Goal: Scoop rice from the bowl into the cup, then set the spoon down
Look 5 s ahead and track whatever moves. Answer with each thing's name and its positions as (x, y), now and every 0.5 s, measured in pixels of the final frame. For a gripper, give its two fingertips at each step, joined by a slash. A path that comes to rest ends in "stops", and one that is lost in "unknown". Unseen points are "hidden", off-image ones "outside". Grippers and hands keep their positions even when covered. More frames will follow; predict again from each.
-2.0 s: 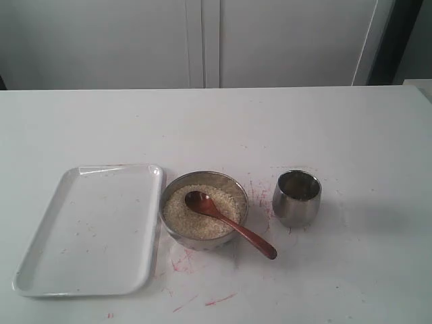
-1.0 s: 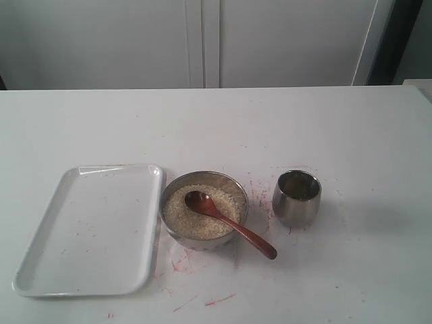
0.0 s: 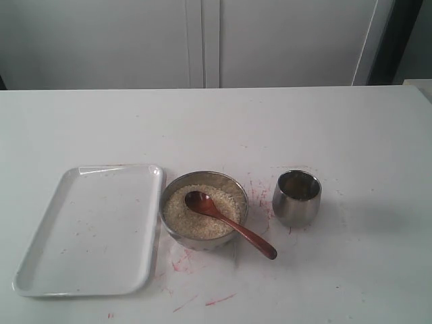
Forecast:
robot's right gripper: outside outside outside outside outside (193, 23)/(193, 23) outside outside outside outside (307, 44)/(307, 44)

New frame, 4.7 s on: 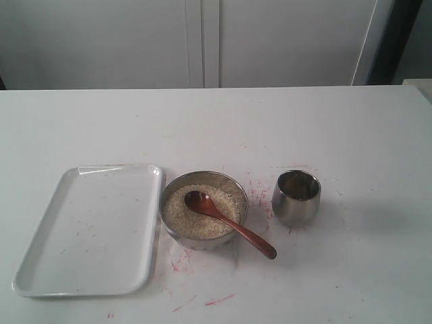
robot's right gripper: outside (265, 125)/(265, 124) (239, 167)/(239, 167) (236, 198)/(237, 197) (240, 254)/(265, 225) (244, 261)/(269, 233) (248, 257)/(272, 230) (249, 265)/(272, 239) (251, 263)/(270, 241) (243, 256)/(263, 235) (248, 250)/(258, 240)

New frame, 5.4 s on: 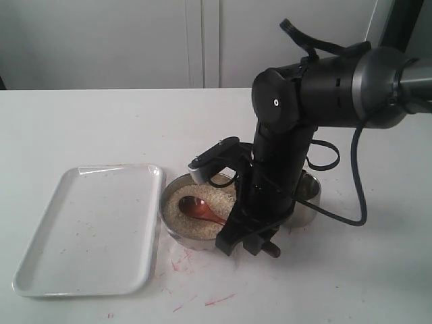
brown wooden spoon: (227, 225) (240, 196) (243, 167) (238, 174) (236, 183) (235, 191) (234, 198) (236, 208) (240, 213) (236, 215) (234, 211)
robot's right gripper: (251, 252)/(259, 243) (264, 228)/(271, 219) (290, 185)/(294, 172) (266, 185)/(266, 171) (267, 189)/(266, 176) (270, 192)/(269, 178) (270, 200)/(270, 186) (268, 217)/(269, 204) (273, 233)/(276, 220) (268, 237)/(272, 224) (266, 236)/(272, 224)

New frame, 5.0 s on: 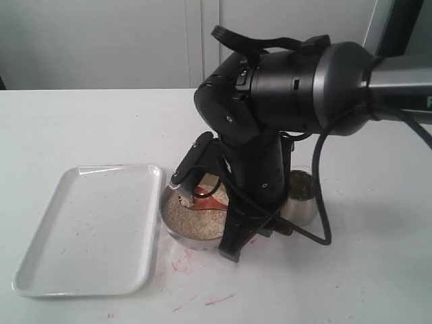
brown wooden spoon: (234, 211) (234, 207) (234, 203) (250, 197) (290, 188) (330, 179) (353, 179) (363, 182) (361, 175) stops
robot's right gripper: (266, 236)/(272, 224) (261, 234)/(268, 222) (259, 232)/(266, 220) (279, 212)/(286, 201) (314, 177)/(322, 167) (366, 194)/(375, 183) (395, 215)/(402, 203) (400, 206)/(408, 194) (393, 199)/(399, 186) (399, 196)/(402, 183) (405, 188)/(407, 175)

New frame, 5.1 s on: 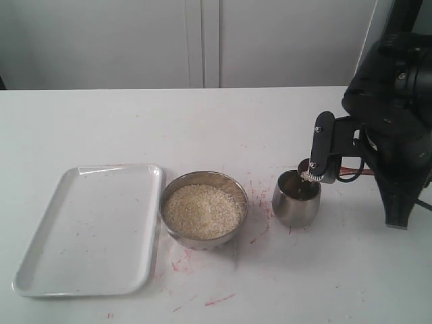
brown wooden spoon: (361, 171) (360, 168) (359, 165) (354, 161) (354, 163) (354, 162) (354, 163) (357, 164) (357, 161) (354, 161) (352, 161)
robot's right gripper: (407, 185)/(408, 172) (409, 183)/(409, 169) (407, 171)/(406, 157) (402, 166)/(400, 152) (400, 165)/(396, 151) (401, 160)/(398, 147) (399, 166)/(397, 152) (404, 167)/(401, 153) (403, 169)/(400, 155) (400, 164)/(397, 150) (399, 165)/(396, 151)

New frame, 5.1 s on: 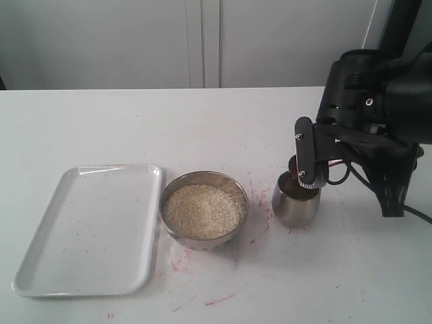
brown wooden spoon: (352, 161) (300, 114) (242, 76) (165, 76) (108, 115) (81, 150) (70, 172) (67, 191) (64, 210) (68, 226) (73, 236)
robot's right gripper: (398, 165)/(396, 151) (346, 152)/(352, 139) (255, 124)/(268, 119) (160, 117)/(176, 121) (78, 165)/(95, 166) (72, 196)/(88, 196) (61, 213)/(76, 212) (49, 233)/(65, 232) (47, 247)/(63, 247) (47, 253)/(62, 257) (46, 263)/(59, 269)

